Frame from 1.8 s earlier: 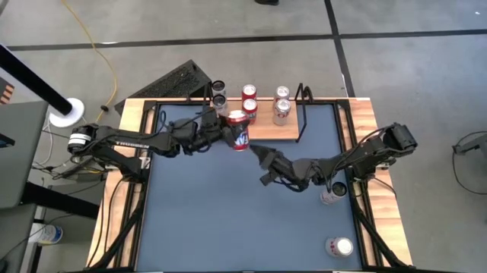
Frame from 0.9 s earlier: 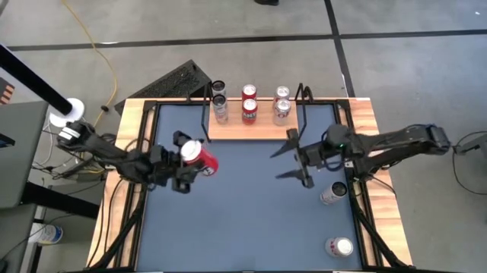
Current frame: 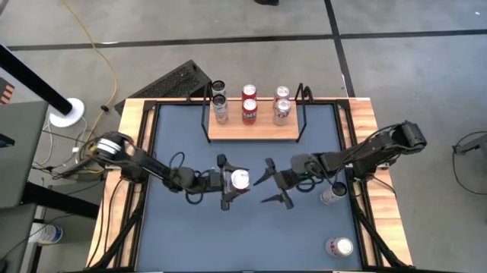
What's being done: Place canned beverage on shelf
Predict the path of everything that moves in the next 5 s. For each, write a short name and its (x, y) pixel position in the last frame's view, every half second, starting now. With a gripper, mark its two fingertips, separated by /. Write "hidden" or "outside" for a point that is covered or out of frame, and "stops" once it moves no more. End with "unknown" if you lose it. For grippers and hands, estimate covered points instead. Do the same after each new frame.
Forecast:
red soda can: (240, 181) (253, 185) (256, 181) (253, 181) (249, 180) (248, 180) (246, 180) (241, 182) (237, 184) (234, 186) (232, 184)
robot's left gripper: (248, 170)/(250, 187) (260, 175)/(263, 191) (262, 172)/(267, 187) (262, 174)/(266, 191) (257, 167)/(262, 184) (253, 176)/(253, 177) (242, 177)/(242, 177) (226, 178)/(226, 178) stops
robot's right gripper: (260, 201)/(253, 186) (272, 206)/(265, 190) (273, 207)/(266, 191) (272, 202)/(267, 186) (272, 202)/(267, 186) (273, 202)/(267, 186) (274, 202)/(268, 186) (274, 202)/(269, 186) (273, 198)/(269, 182) (250, 196)/(247, 181) (243, 188)/(243, 173)

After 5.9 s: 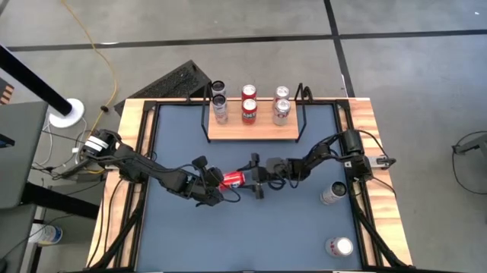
robot's left gripper: (222, 177)/(222, 177) (223, 177)/(223, 177) (223, 177)/(223, 177) (223, 178)/(223, 178) (235, 174)/(235, 174) (230, 177)/(230, 177) (226, 177)/(226, 177) stops
robot's right gripper: (241, 187)/(240, 174) (243, 190)/(241, 176) (243, 191)/(241, 178) (245, 190)/(242, 178) (264, 179)/(260, 165) (263, 148)/(256, 136) (277, 128)/(266, 120) (283, 142)/(274, 131) (290, 178)/(282, 165) (286, 182)/(281, 168) (286, 182)/(281, 166)

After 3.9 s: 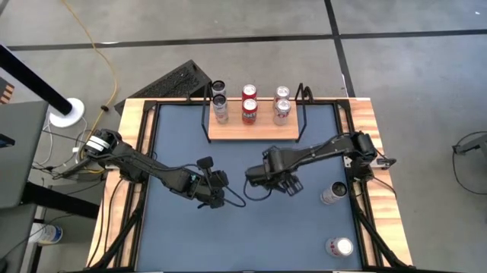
robot's left gripper: (225, 178)/(225, 178) (225, 178)/(225, 178) (225, 178)/(225, 178) (225, 178)/(225, 178) (225, 180)/(225, 180) (225, 180)/(225, 180) (240, 184)/(240, 184) (235, 179)/(235, 179) (217, 180)/(217, 180) (221, 179)/(221, 179) (221, 180)/(221, 180)
robot's right gripper: (289, 174)/(281, 162) (286, 183)/(279, 170) (286, 182)/(280, 166) (284, 182)/(279, 167) (284, 183)/(280, 165) (290, 178)/(285, 160) (303, 172)/(301, 154) (297, 173)/(296, 154) (286, 173)/(287, 155) (288, 175)/(288, 158) (284, 178)/(283, 160)

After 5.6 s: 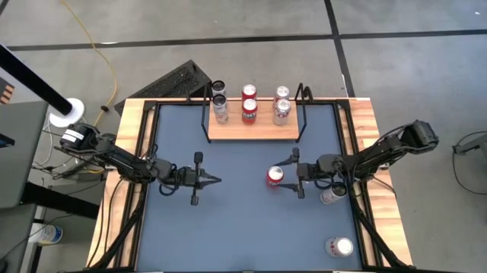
red soda can: (275, 177) (275, 177) (275, 177) (275, 177) (275, 177) (273, 176) (264, 153) (253, 130) (250, 126) stops
robot's left gripper: (221, 180)/(221, 180) (221, 171)/(221, 171) (219, 162)/(219, 162) (221, 173)/(221, 173) (207, 167)/(207, 167) (200, 166)/(200, 166) (201, 168)/(201, 168) (197, 155)/(197, 155) (198, 160)/(198, 160) stops
robot's right gripper: (275, 184)/(273, 166) (275, 181)/(273, 164) (275, 181)/(273, 164) (271, 184)/(269, 167) (270, 185)/(268, 168) (269, 184)/(267, 169) (254, 163)/(254, 148) (247, 134)/(248, 121) (243, 129)/(245, 116) stops

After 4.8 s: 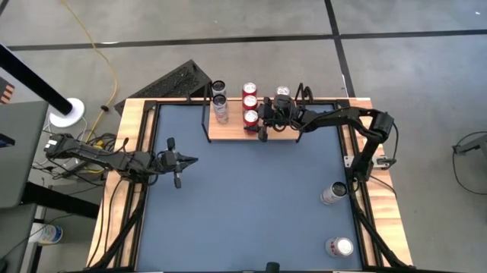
robot's right gripper: (245, 125)/(247, 113) (245, 128)/(247, 114) (245, 127)/(247, 113) (242, 124)/(245, 109) (241, 119)/(243, 104) (262, 136)/(261, 118) (306, 172)/(305, 155) (327, 170)/(335, 155) (332, 184)/(339, 169) (339, 194)/(345, 178) (339, 201)/(345, 184)

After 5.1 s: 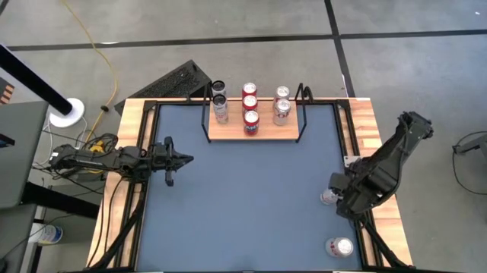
silver can with black top: (333, 193) (333, 193) (333, 193) (333, 193) (333, 193) (333, 192) (333, 193) (328, 191) (301, 181) (262, 168) (234, 139)
robot's right gripper: (339, 201)/(344, 184) (337, 201)/(342, 183) (339, 198)/(344, 180) (339, 196)/(344, 179) (338, 194)/(343, 176) (337, 196)/(341, 179) (337, 196)/(340, 181) (335, 192)/(337, 181) (308, 185)/(307, 173) (266, 173)/(263, 161) (239, 143)/(237, 132)

